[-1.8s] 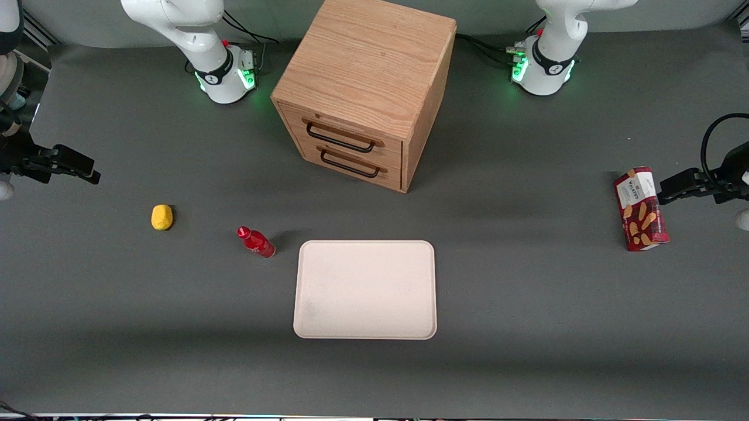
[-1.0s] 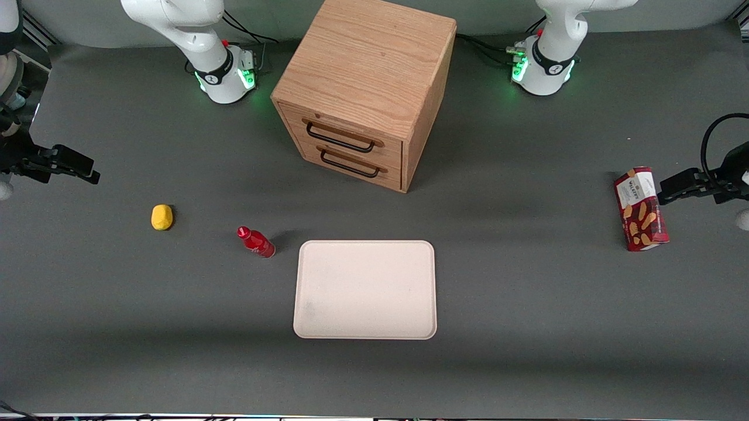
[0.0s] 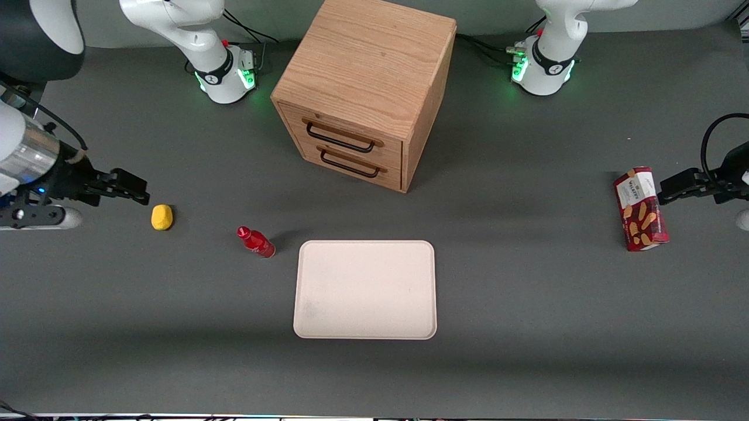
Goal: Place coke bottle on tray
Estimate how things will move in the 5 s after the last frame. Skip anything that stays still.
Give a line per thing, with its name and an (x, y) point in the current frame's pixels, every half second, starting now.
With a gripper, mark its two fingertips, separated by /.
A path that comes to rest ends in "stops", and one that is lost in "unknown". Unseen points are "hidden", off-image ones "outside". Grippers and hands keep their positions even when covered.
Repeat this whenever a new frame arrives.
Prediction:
red coke bottle: (256, 242) (256, 242) (256, 242) (256, 242) (256, 242) (256, 242) (256, 242) (256, 242) (251, 237) (243, 228) (235, 221)
gripper: (102, 202)/(148, 201) (156, 217)/(201, 219) (169, 221)/(214, 223) (197, 234)/(238, 235) (217, 237)/(254, 238) (229, 237)/(262, 238) (230, 237)/(263, 238) (231, 238)/(262, 239) (243, 240)/(254, 240) (237, 237)/(249, 237) (213, 219)/(226, 220)

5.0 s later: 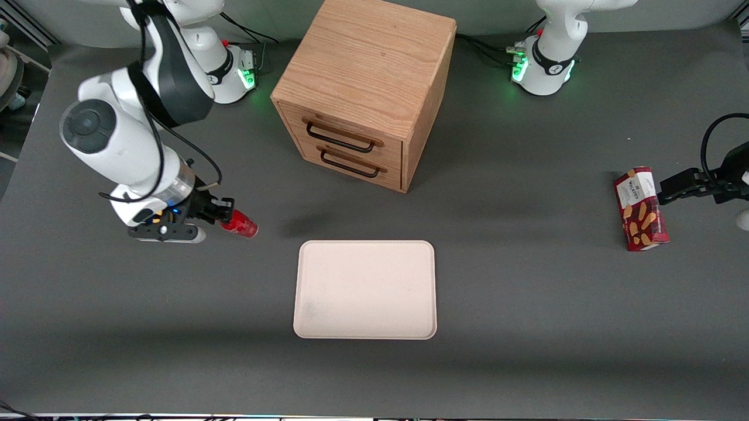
red coke bottle: (235, 221) (232, 221) (229, 220) (252, 226) (281, 237) (296, 264) (306, 283) stops
gripper: (216, 221)/(229, 222) (185, 198)/(200, 198) (190, 210)/(205, 210) (229, 227)/(244, 227) (260, 235)/(275, 236) (278, 266)/(292, 267) (289, 283)/(302, 284) (291, 287)/(303, 288) (290, 287)/(302, 288) (285, 287)/(307, 289) (276, 285)/(312, 289)

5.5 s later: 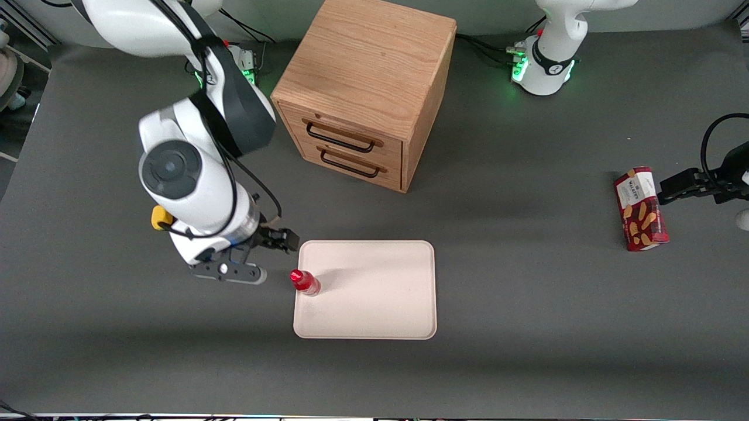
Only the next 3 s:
gripper: (250, 247)/(291, 252) (216, 192)/(262, 197) (194, 177)/(242, 182) (110, 183)/(158, 184) (59, 178)/(107, 177) (45, 178)/(93, 176) (32, 175)/(80, 174)

